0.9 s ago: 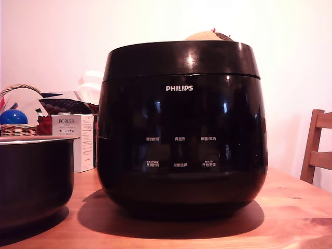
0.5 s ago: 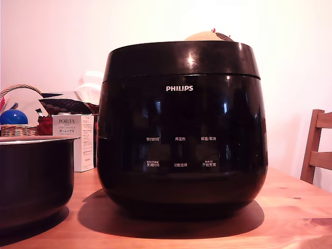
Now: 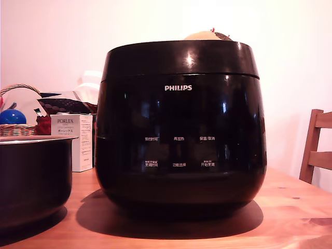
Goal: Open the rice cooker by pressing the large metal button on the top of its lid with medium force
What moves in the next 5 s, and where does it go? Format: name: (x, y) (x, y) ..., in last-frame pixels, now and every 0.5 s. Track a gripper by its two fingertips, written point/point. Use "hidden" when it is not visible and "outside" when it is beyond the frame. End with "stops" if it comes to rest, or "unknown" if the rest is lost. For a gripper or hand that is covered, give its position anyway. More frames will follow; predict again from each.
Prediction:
black rice cooker lid: (180, 61) (180, 61) (180, 61) (180, 61) (180, 61) (180, 61) (180, 61) (180, 59) (180, 48) (179, 38) (179, 31)
black robot gripper: outside outside outside outside (179, 33)/(177, 35) (186, 43)/(184, 45) (186, 47)/(184, 49) (184, 48)/(182, 50) outside outside outside

